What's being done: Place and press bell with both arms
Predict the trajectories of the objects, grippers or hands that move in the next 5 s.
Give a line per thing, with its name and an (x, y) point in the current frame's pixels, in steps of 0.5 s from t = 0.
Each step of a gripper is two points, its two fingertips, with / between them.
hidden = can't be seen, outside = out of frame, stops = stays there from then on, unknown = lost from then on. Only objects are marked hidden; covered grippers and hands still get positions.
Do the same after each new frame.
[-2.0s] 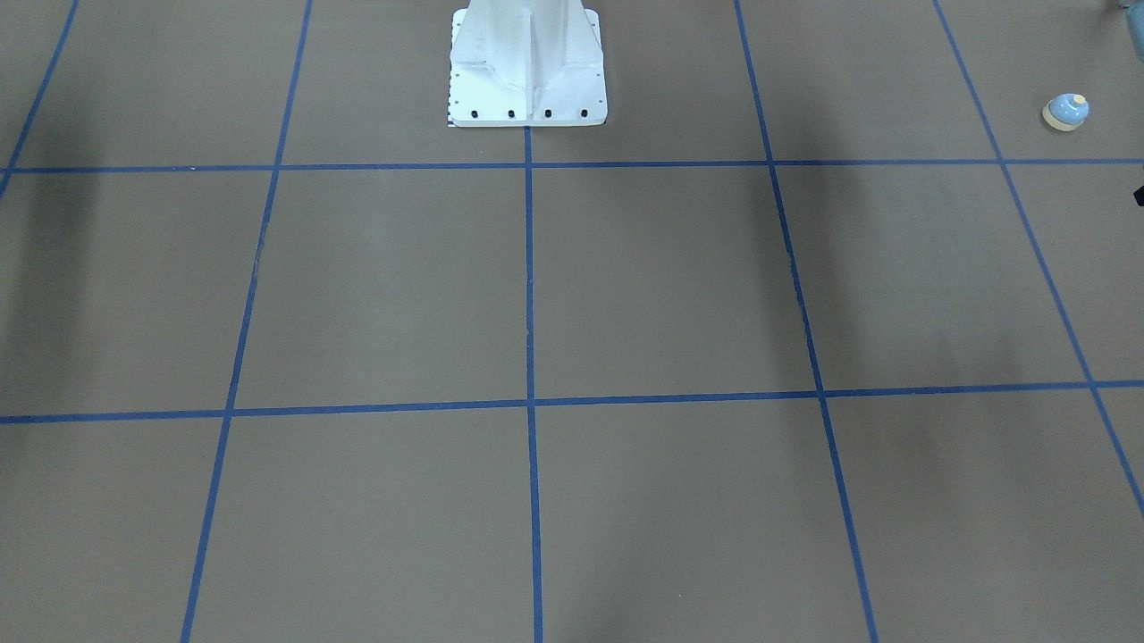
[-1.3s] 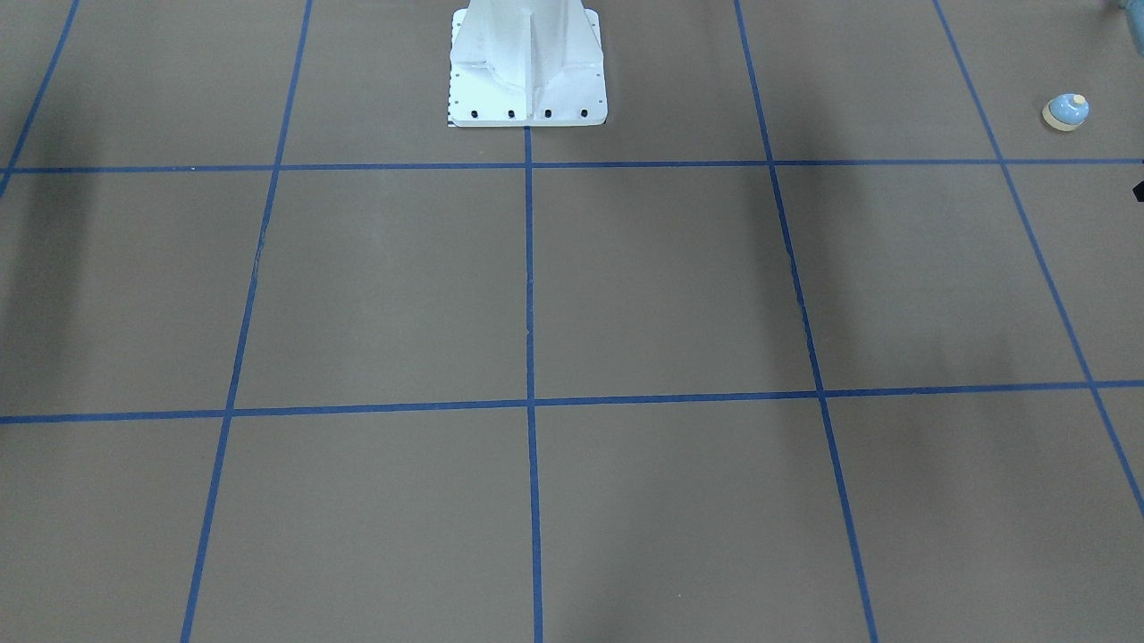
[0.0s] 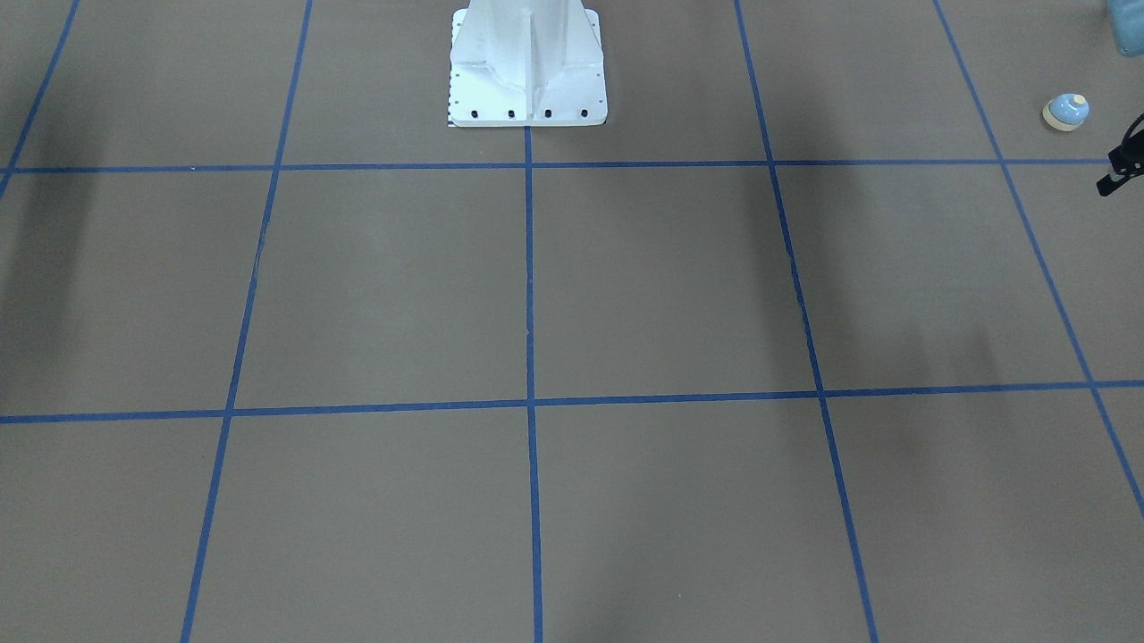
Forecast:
robot's left gripper: outside/(1103, 193) (1133, 173)/(1080, 170) (1118, 104)/(1071, 103) (1113, 73)/(1067, 72) (1114, 90)/(1065, 89) (1112, 109)/(1062, 107) (1102, 117)/(1053, 113) (1093, 123)/(1045, 117) (1089, 119)/(1042, 113) (1085, 118)/(1044, 113) (1067, 121)/(1036, 116)

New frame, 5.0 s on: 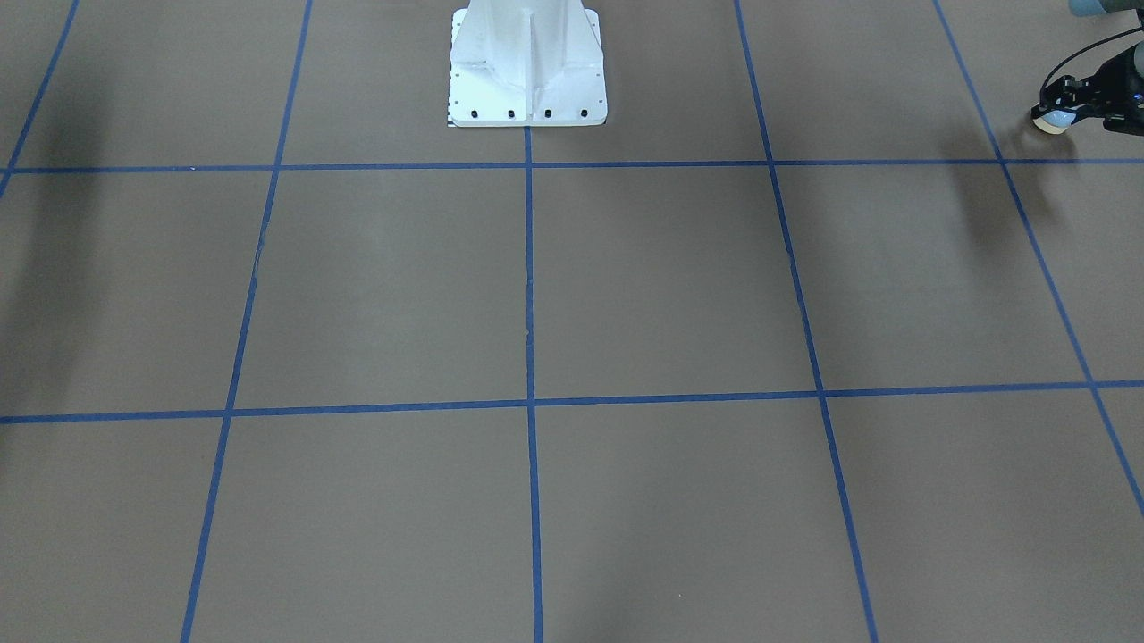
light blue call bell: (1055, 118) (1012, 155) (970, 191) (857, 220) (722, 246) (597, 271) (515, 289) (521, 297) (527, 306) stops
robot's left gripper: (1065, 122)/(1033, 116) (1024, 147)/(995, 139) (976, 192)/(950, 184) (898, 243)/(871, 237) (751, 262)/(718, 260) (605, 263)/(563, 265) (536, 285)/(492, 290) (533, 300)/(490, 307) (542, 301)/(500, 309) stops

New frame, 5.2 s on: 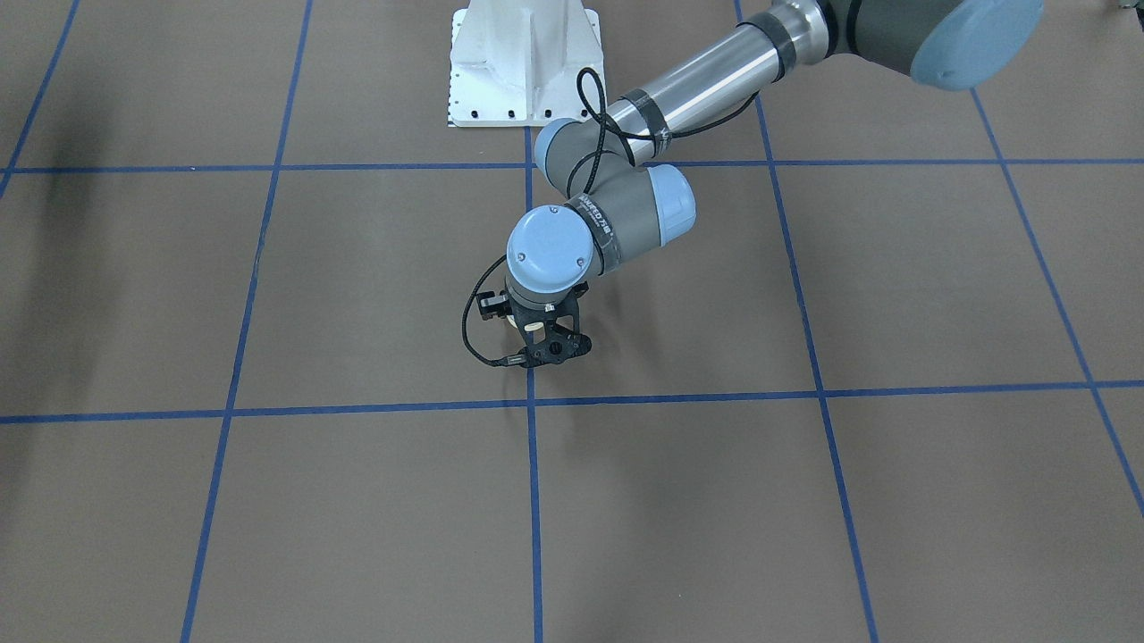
robot's left gripper: (550, 301)/(503, 311) (550, 300)/(495, 310) (639, 292)/(583, 299) (749, 276)/(693, 277) (820, 260)/(764, 258) (832, 255)/(776, 251) (833, 254)/(776, 250) (832, 253)/(775, 250) (832, 253)/(775, 249) (848, 252)/(790, 248) (928, 243)/(869, 234)
robot's right gripper: outside outside (141, 274)/(79, 277) (385, 267)/(372, 266) (511, 277)/(511, 277) (526, 287)/(526, 287) (523, 289)/(523, 289) (522, 289)/(522, 289) (499, 277)/(499, 277) (350, 260)/(350, 260) (159, 258)/(144, 259)

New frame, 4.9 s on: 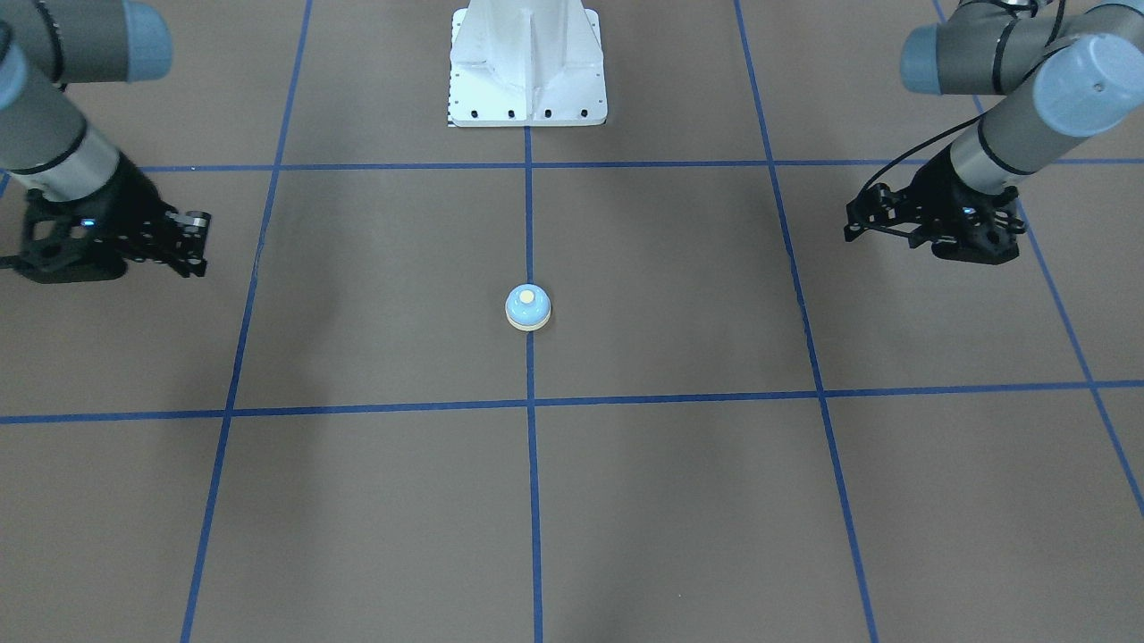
robot's left gripper: (905, 244)/(847, 237) (1041, 231)/(980, 218) outside/(1105, 213) outside/(1131, 214) outside outside stops
robot's right gripper: (199, 260)/(195, 260) (14, 229)/outside outside outside outside outside outside outside stops

